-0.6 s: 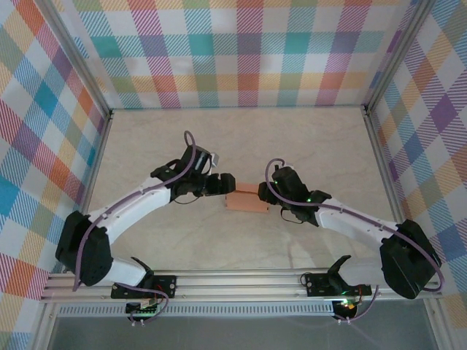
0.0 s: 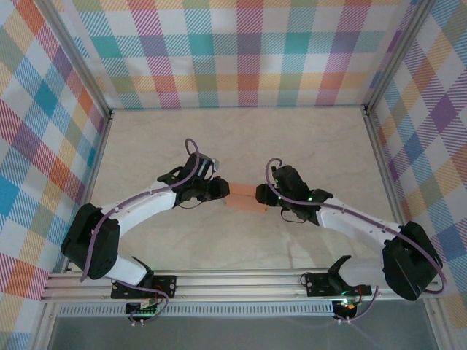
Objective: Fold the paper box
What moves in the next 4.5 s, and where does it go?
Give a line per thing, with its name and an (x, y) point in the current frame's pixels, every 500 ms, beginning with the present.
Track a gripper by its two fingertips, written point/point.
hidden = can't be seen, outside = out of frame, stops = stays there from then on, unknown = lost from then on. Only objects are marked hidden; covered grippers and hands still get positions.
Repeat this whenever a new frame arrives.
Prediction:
salmon paper box: (246, 197) (247, 197) (247, 197) (248, 196) (248, 196) (248, 189) (247, 183) (247, 177) stops
robot's left gripper: (223, 192)/(227, 191) (222, 190)/(228, 189) (206, 177)/(229, 173) (176, 184)/(199, 176) (175, 185)/(198, 177) (174, 186)/(197, 178) (169, 187)/(192, 178) (163, 183)/(187, 175) (142, 176)/(168, 175) (143, 177)/(167, 175)
robot's right gripper: (259, 191)/(271, 192) (266, 190)/(270, 191) (254, 181)/(272, 175) (244, 198)/(250, 178) (244, 196)/(246, 184) (246, 190)/(247, 182) (243, 179)/(244, 170) (241, 175)/(252, 151) (304, 166)/(330, 161) (306, 174)/(329, 173)

